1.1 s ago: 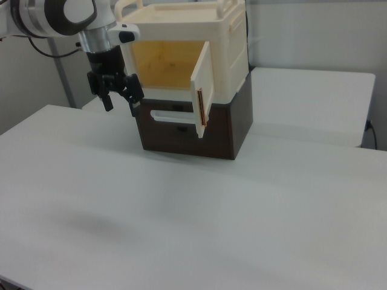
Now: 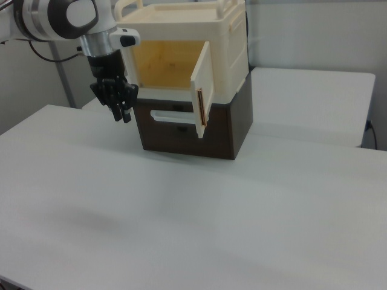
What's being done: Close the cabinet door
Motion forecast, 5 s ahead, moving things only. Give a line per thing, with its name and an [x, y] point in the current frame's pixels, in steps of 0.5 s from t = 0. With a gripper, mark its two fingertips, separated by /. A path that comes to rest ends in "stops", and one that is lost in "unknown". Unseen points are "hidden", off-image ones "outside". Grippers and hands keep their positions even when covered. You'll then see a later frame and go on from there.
cream cabinet door: [203, 87] [203, 87] [203, 87] [203, 87] [200, 87] [195, 87] [180, 79] [169, 71] [171, 67] stops
gripper: [130, 121]/[120, 119] [126, 116]/[125, 116] [148, 80]/[148, 80] [197, 60]/[197, 60] [215, 71]/[215, 71] [197, 72]/[197, 72] [162, 73]/[162, 73] [159, 65]/[159, 65] [165, 56]/[164, 56] [170, 48]/[170, 48] [170, 48]/[170, 48]

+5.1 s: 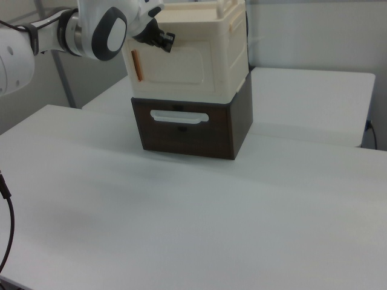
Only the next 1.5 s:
gripper: [170, 49]/[170, 49] [154, 94]/[154, 94] [127, 115]/[127, 115] [118, 123]/[111, 123]

